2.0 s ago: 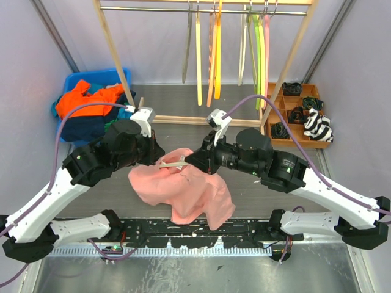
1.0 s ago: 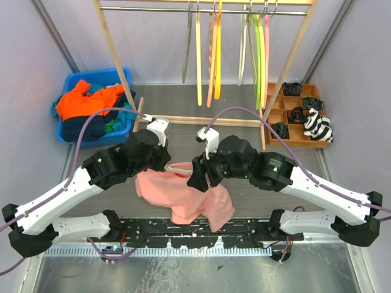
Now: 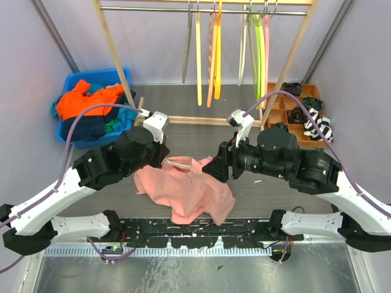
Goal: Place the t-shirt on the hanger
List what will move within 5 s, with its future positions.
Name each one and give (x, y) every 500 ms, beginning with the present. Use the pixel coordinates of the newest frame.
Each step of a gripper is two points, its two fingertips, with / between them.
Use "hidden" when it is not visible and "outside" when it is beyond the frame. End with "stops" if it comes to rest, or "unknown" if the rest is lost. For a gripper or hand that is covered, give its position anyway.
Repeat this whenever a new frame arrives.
pink t-shirt: (185, 188) (183, 182) (179, 180) (179, 179) (180, 179) (182, 179) (182, 179) (182, 184) stops
cream hanger with metal hook: (169, 164) (163, 156) (159, 153) (159, 153) (158, 153) (158, 153) (159, 154) stops
robot's left gripper: (167, 150)/(167, 150) (159, 139)/(159, 139) (154, 138)/(154, 138) (154, 138)/(154, 138) (154, 137)/(154, 137) (154, 138)/(154, 138) (154, 139)/(154, 139) (154, 141)/(154, 141) stops
robot's right gripper: (203, 168)/(213, 159) (210, 170)/(221, 162) (211, 183)/(223, 175) (204, 180)/(213, 174) (208, 173)/(209, 172) (212, 167)/(212, 167) (201, 165)/(201, 165) (189, 163)/(190, 163) (199, 173)/(199, 172) (207, 178)/(208, 177) (208, 174)/(215, 169)

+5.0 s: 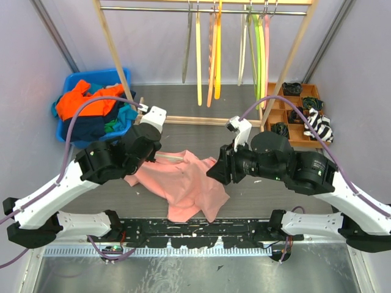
robot's right gripper: (207, 173)/(214, 167) (189, 162)/(199, 154) (187, 165)/(196, 158) (185, 168)/(189, 164) (182, 169)/(189, 164) (183, 168)/(188, 163) (183, 165)/(189, 160) (184, 166)/(188, 162) (185, 165)/(186, 164) (179, 156)/(179, 156) (169, 161)/(174, 157)

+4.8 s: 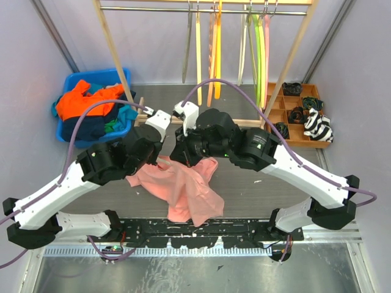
pink t-shirt: (182, 185) (181, 184) (182, 175) (182, 173) (182, 173) (183, 176) (185, 179) (191, 179) (196, 178) (197, 179) (193, 176)
cream hanger with metal hook: (163, 162) (162, 159) (164, 146) (164, 144) (164, 143) (171, 148) (180, 153) (186, 153) (192, 152) (193, 153) (191, 150)
robot's left gripper: (157, 146)/(157, 146) (155, 142)/(155, 142) (157, 127)/(157, 127) (158, 124)/(158, 124) (158, 124)/(158, 124) (159, 124)/(162, 125) (150, 115)/(164, 121) (116, 134)/(134, 138) (120, 136)/(141, 142) (137, 135)/(152, 141) (145, 132)/(145, 132)
robot's right gripper: (172, 156)/(172, 156) (172, 161)/(182, 152) (182, 149)/(200, 136) (183, 150)/(198, 139) (186, 153)/(195, 146) (186, 156)/(188, 155) (198, 166)/(200, 165) (215, 165)/(216, 163) (216, 168)/(218, 166) stops

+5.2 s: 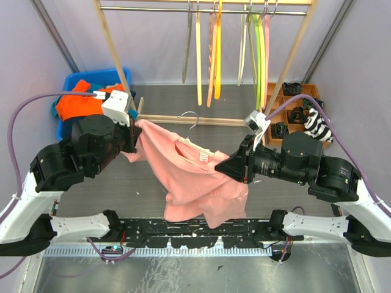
pink t-shirt: (191, 174) (184, 169) (186, 164) (193, 163) (199, 163) (205, 164) (204, 166) (199, 168) (192, 171) (189, 173) (188, 173)
cream hanger with metal hook: (191, 149) (188, 144) (191, 135) (194, 131) (198, 133) (202, 135) (202, 138) (196, 143) (191, 151) (186, 151) (182, 145)
robot's left gripper: (140, 128)/(140, 128) (128, 127)/(128, 127) (117, 127)/(117, 127) (128, 142)/(134, 143) (94, 118)/(115, 122) (110, 122)/(129, 132) (140, 127)/(146, 130) (126, 121)/(126, 121) (105, 114)/(105, 114) (107, 117)/(107, 117) (93, 131)/(107, 131)
robot's right gripper: (215, 166)/(217, 164) (212, 163)/(214, 162) (218, 152)/(220, 151) (226, 144)/(228, 142) (229, 139)/(231, 136) (238, 154)/(239, 152) (236, 159)/(237, 157) (232, 161)/(233, 159) (227, 171)/(228, 168) (229, 174)/(229, 171) (229, 166)/(230, 164)

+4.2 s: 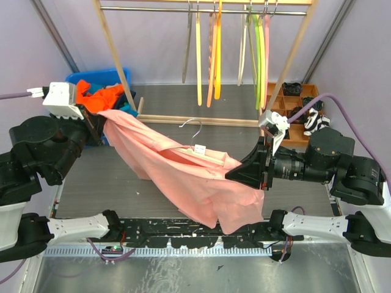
pink t-shirt: (189, 173) (189, 173) (188, 173) (181, 173) (177, 173) (175, 173) (178, 165) (178, 147) (173, 139) (171, 141) (170, 142)
cream hanger with metal hook: (188, 155) (184, 148) (181, 142) (168, 134) (162, 133) (159, 132) (159, 124) (154, 101) (146, 94) (145, 97) (144, 99)
robot's left gripper: (104, 114)/(104, 114) (109, 125)/(109, 125) (82, 126)/(98, 125) (141, 115)/(155, 119) (151, 118)/(165, 122) (165, 118)/(165, 118) (164, 109)/(164, 109) (156, 81)/(156, 81) (145, 74)/(145, 74) (141, 78)/(141, 78) (144, 82)/(144, 82)
robot's right gripper: (226, 174)/(226, 171) (232, 169)/(233, 167) (223, 163)/(224, 161) (199, 153)/(201, 151) (190, 151)/(192, 149) (189, 151)/(190, 149) (189, 156)/(203, 140) (237, 149)/(250, 135) (219, 152)/(233, 140) (218, 149)/(223, 146) (223, 150)/(237, 139)

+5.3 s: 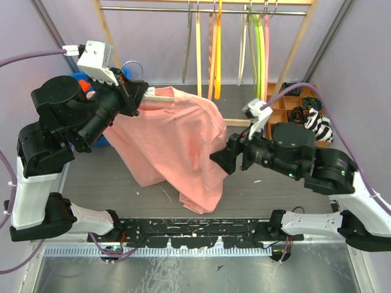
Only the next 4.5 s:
pink t-shirt: (169, 143) (175, 146) (186, 153) (189, 160) (189, 168) (190, 173) stops
cream hanger with metal hook: (143, 101) (145, 104) (151, 110) (158, 116) (165, 123) (169, 128) stops
robot's left gripper: (145, 82)/(145, 82) (147, 87)/(147, 87) (153, 90)/(153, 90) (157, 97)/(157, 97) (169, 108)/(169, 108) (173, 114)/(173, 114) (171, 115)/(171, 115) stops
robot's right gripper: (209, 155)/(225, 143) (222, 147)/(223, 147) (231, 129)/(232, 128) (233, 133)/(247, 123) (212, 141)/(224, 129) (194, 145)/(201, 137) (192, 143)/(197, 139) (191, 144)/(199, 135) (189, 144)/(200, 133) (188, 140)/(193, 136)

